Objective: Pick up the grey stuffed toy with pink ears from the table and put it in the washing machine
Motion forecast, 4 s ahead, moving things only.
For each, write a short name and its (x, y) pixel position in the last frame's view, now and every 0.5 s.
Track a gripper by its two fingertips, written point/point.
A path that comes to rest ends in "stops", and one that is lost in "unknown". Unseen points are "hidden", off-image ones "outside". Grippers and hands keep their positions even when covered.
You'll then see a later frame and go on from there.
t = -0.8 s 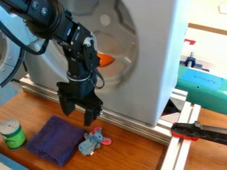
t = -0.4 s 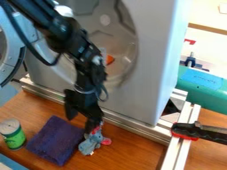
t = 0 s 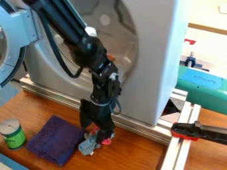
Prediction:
grey stuffed toy with pink ears: (93, 142) (87, 135) (81, 128) (79, 108) (89, 83) (92, 77) (96, 73) (98, 70) (95, 70)
black robot gripper: (84, 128)/(99, 143) (78, 125)/(90, 136) (72, 122)/(81, 130) (70, 105)/(78, 110) (80, 82)/(88, 86) (84, 76)/(92, 80) (89, 73)/(97, 76) (92, 71)/(102, 75) (79, 67)/(97, 72)

